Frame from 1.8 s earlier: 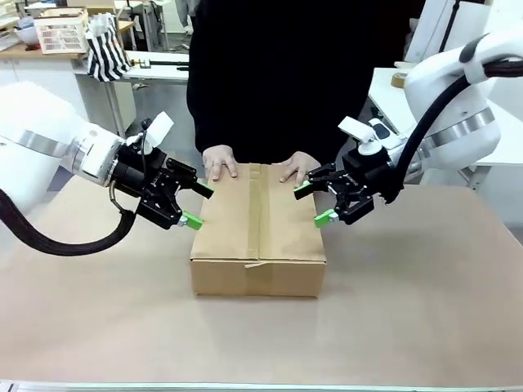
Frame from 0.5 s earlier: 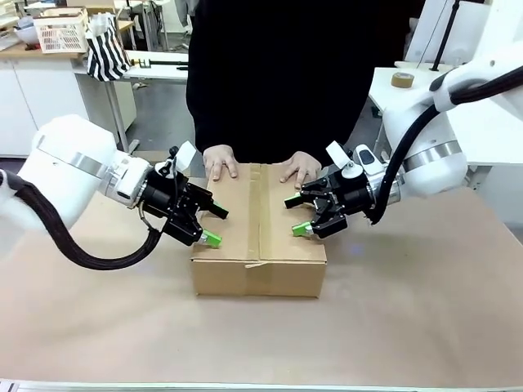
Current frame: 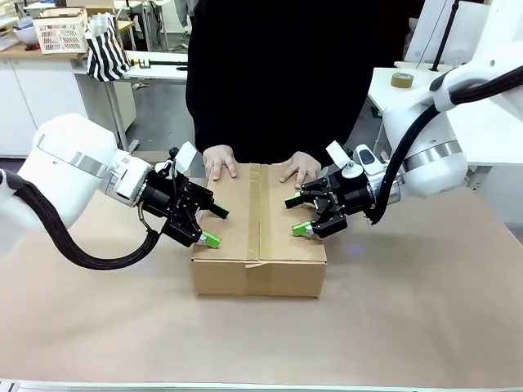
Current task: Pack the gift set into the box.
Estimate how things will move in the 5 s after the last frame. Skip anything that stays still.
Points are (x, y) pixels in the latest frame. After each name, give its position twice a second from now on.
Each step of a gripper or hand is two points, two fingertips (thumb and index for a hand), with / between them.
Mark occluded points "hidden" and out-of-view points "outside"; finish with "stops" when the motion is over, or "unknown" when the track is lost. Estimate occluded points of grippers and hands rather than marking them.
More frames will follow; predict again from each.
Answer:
brown packing tape roll: (402, 80) (402, 80) (402, 80) (402, 80) (402, 80) (410, 65) (344, 69) (275, 80) (279, 96) (272, 124) (264, 150)
hand on the left: (235, 176)/(216, 180) (235, 177)/(216, 180) outside outside (311, 140)/(314, 145) (291, 150)/(286, 156) (280, 111)/(282, 122) (274, 71)/(281, 84) (280, 91)/(280, 95) (271, 132)/(269, 143) (262, 233)/(261, 244)
hand on the right: (281, 180)/(297, 187) (281, 181)/(297, 188) (304, 149)/(316, 154) (326, 117)/(334, 120) (383, 82)/(390, 77) (403, 65)/(412, 58) (342, 71)/(350, 71) (277, 79)/(284, 90) (283, 84)/(286, 102) (264, 99)/(280, 120) (259, 135)/(273, 153)

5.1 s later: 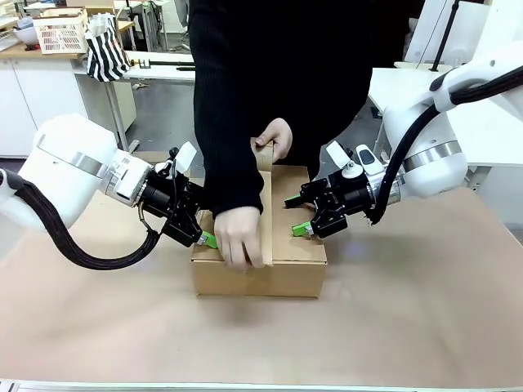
brown packing tape roll: (262, 155) (263, 164) (261, 165) (261, 162) (261, 145) (261, 145) (260, 151) (260, 161) (266, 159) hidden hidden
hand on the left: (261, 256)/(260, 266) (261, 280)/(259, 290) (265, 255)/(263, 270) (274, 190)/(274, 213) (261, 154)/(265, 180) (261, 152)/(265, 174) (263, 159)/(267, 178) (265, 167)/(269, 183) (268, 163)/(271, 178) (266, 167)/(271, 176) outside
hand on the right: (258, 143)/(271, 160) (259, 155)/(273, 170) (257, 154)/(271, 170) (259, 146)/(272, 164) (257, 129)/(269, 146) (259, 134)/(270, 148) (258, 147)/(269, 156) (258, 156)/(271, 163) (257, 148)/(275, 161) outside outside

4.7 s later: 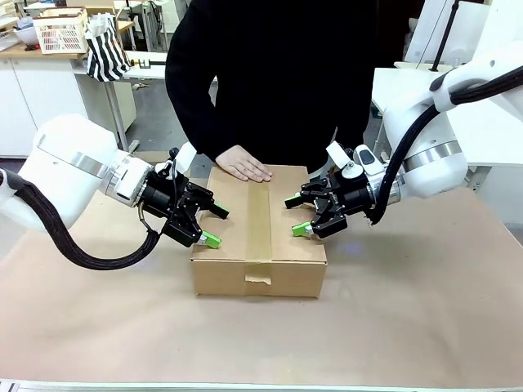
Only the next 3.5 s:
robot's left gripper: (219, 245)/(229, 216) (219, 244)/(229, 216) (219, 244)/(229, 216) (219, 244)/(229, 216) (224, 241)/(233, 218) (184, 191)/(187, 194) (112, 190)/(124, 209) (115, 195)/(126, 213)
robot's right gripper: (285, 207)/(292, 232) (285, 207)/(292, 232) (285, 207)/(292, 232) (285, 207)/(292, 232) (290, 202)/(292, 221) (312, 214)/(315, 215) (422, 170)/(436, 156) (444, 167)/(455, 149)

